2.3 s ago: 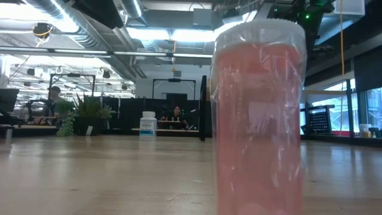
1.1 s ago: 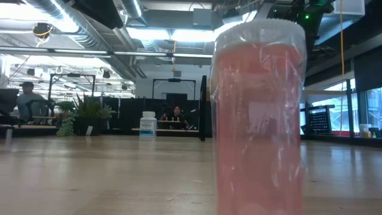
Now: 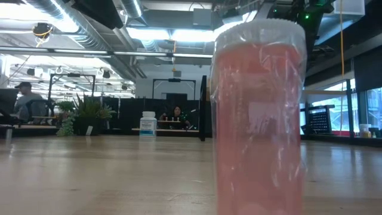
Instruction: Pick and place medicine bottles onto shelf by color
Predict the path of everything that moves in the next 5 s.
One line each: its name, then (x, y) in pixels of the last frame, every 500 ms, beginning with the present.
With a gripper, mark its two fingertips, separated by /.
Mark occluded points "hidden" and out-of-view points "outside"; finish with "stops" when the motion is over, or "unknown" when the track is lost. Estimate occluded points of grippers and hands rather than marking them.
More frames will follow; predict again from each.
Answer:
robot's left gripper: (114, 29)/(121, 28) (114, 29)/(121, 28) (114, 29)/(121, 28) (114, 29)/(122, 28) (114, 29)/(122, 28) (108, 34)/(114, 33) (71, 31)/(69, 23) outside outside outside outside
robot's right gripper: (290, 76)/(297, 76) (290, 77)/(297, 76) (288, 77)/(300, 76) (288, 76)/(300, 75) (286, 63)/(298, 63) (255, 37)/(262, 40) outside outside outside/(248, 11) outside outside

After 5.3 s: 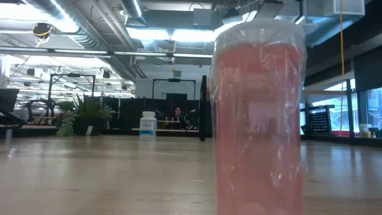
robot's left gripper: outside outside (6, 6)/outside (27, 9)/outside outside outside outside outside outside stops

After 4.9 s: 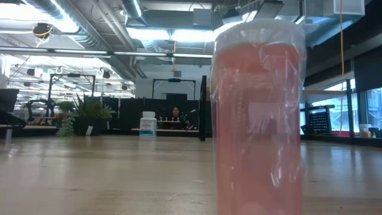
robot's left gripper: outside outside outside outside outside outside outside outside outside outside (122, 61)/(115, 57)

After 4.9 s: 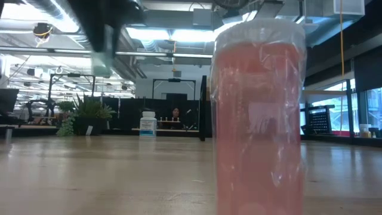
green pill bottle with white cap: (102, 51) (154, 81) (158, 99) (163, 118) (165, 121) (165, 121) (164, 128) stops
robot's left gripper: (106, 56)/(98, 52) (155, 83)/(152, 81) (160, 121)/(156, 121) (167, 123)/(164, 123) (170, 123)/(166, 123) (169, 123)/(165, 123) (170, 123)/(165, 123) (170, 123)/(165, 123) (173, 120)/(165, 120) (171, 91)/(165, 89) (155, 49)/(150, 42)

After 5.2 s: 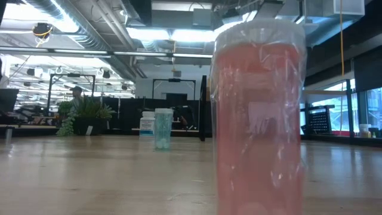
green pill bottle with white cap: (163, 129) (163, 129) (163, 129) (163, 129) (163, 129) (163, 129) (163, 129) (163, 129) (166, 132) (178, 141) (181, 143)
robot's left gripper: (149, 26)/(143, 15) outside outside outside outside outside outside outside outside outside outside
robot's right gripper: outside outside outside outside (186, 10)/(179, 20) (190, 36)/(178, 42) (172, 68)/(164, 70) (167, 88)/(161, 89) (167, 101)/(160, 102) (166, 112)/(159, 110) (175, 115)/(169, 114)

